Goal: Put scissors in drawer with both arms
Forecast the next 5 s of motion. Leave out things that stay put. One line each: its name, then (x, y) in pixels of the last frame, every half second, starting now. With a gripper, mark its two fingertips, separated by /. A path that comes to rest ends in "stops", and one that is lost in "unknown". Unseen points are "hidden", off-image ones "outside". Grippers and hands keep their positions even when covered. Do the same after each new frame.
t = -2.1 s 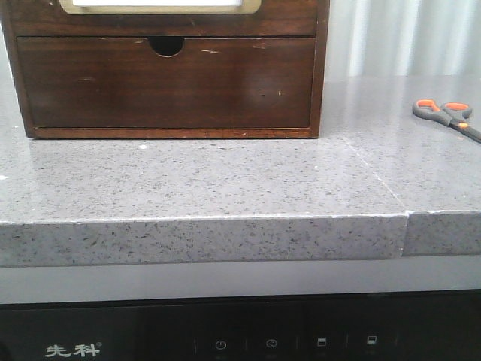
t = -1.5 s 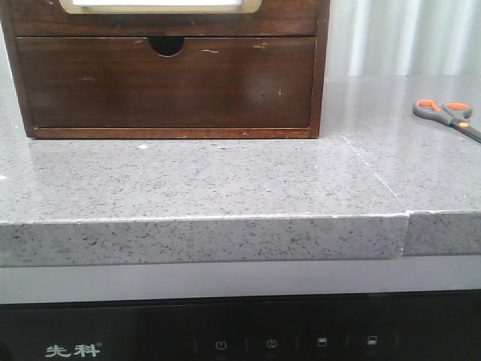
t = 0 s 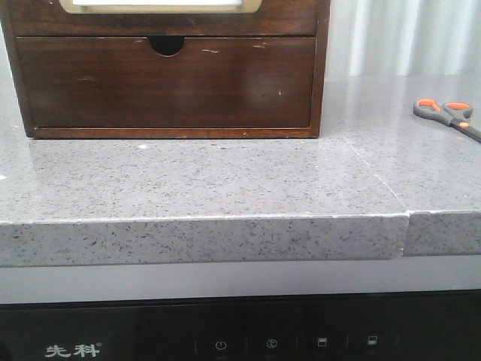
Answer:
wooden drawer with white handle: (164, 17) (164, 17) (164, 17) (164, 17) (164, 17) (164, 17) (165, 17) (172, 27) (176, 33) stops
left gripper: outside outside outside (31, 50)/(28, 0) (85, 45)/(82, 0) (102, 32)/(99, 0) (104, 15)/(101, 0) outside outside outside outside

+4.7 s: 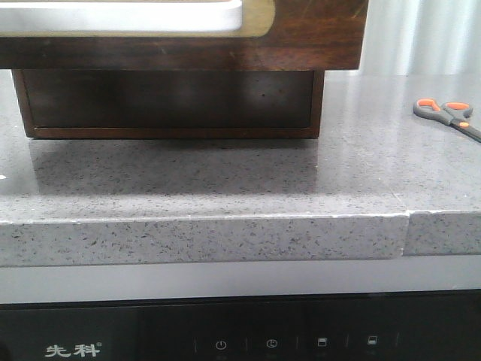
grey and orange scissors: (452, 118) (452, 118) (452, 118) (452, 118) (452, 118) (452, 118) (452, 118) (449, 118) (447, 100) hidden hidden
right gripper: outside outside outside outside outside outside (453, 121)/(479, 118) (452, 130)/(473, 127) (463, 112)/(472, 109) outside outside

